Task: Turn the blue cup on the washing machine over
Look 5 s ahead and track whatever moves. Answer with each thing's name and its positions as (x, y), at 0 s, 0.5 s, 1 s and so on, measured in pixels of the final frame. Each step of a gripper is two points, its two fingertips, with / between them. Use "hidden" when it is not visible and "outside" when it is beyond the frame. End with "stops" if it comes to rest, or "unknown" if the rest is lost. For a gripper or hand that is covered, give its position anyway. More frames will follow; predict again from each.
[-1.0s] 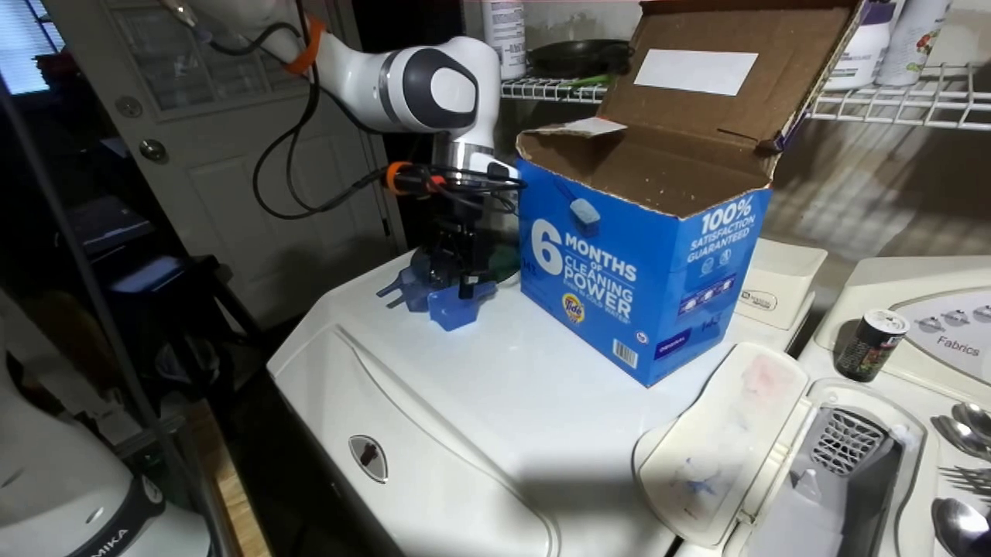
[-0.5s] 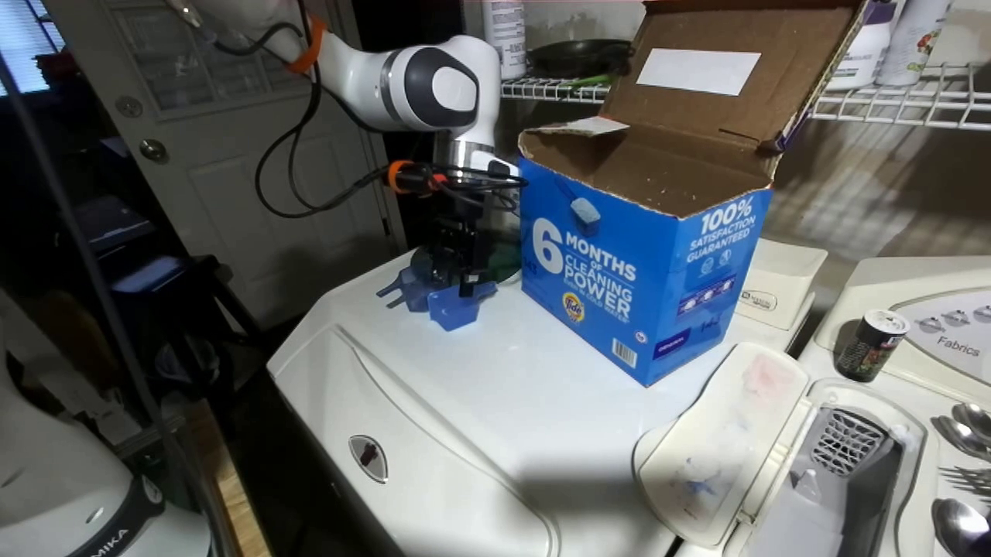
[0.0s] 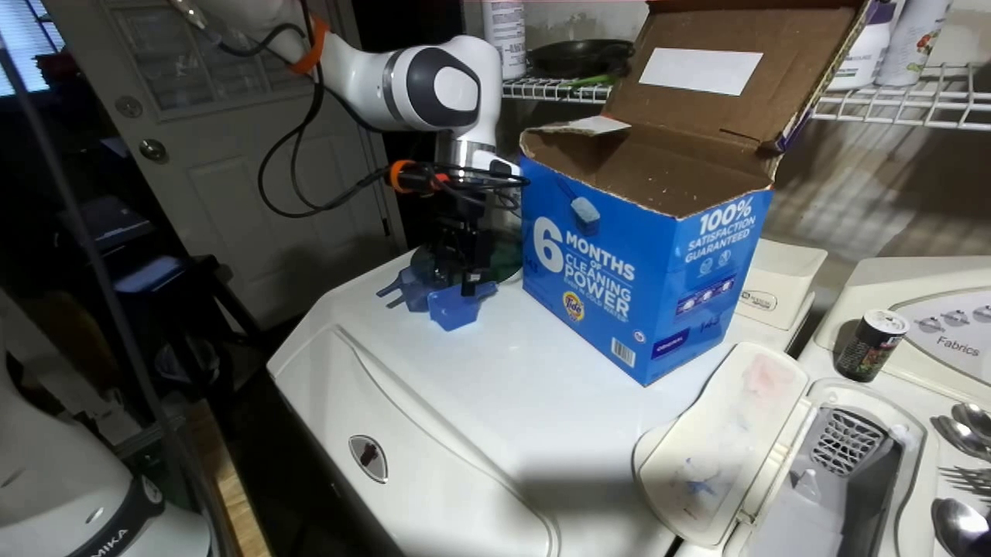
gripper: (468, 295)/(442, 282) (466, 297)/(445, 287) (463, 298)/(444, 289) (454, 299)/(449, 297) (453, 296)/(452, 296) (457, 290)/(456, 290) (453, 283)/(452, 282) (449, 292)/(449, 291) (443, 299)/(443, 298) (449, 315)/(448, 313) (451, 329)/(450, 323)

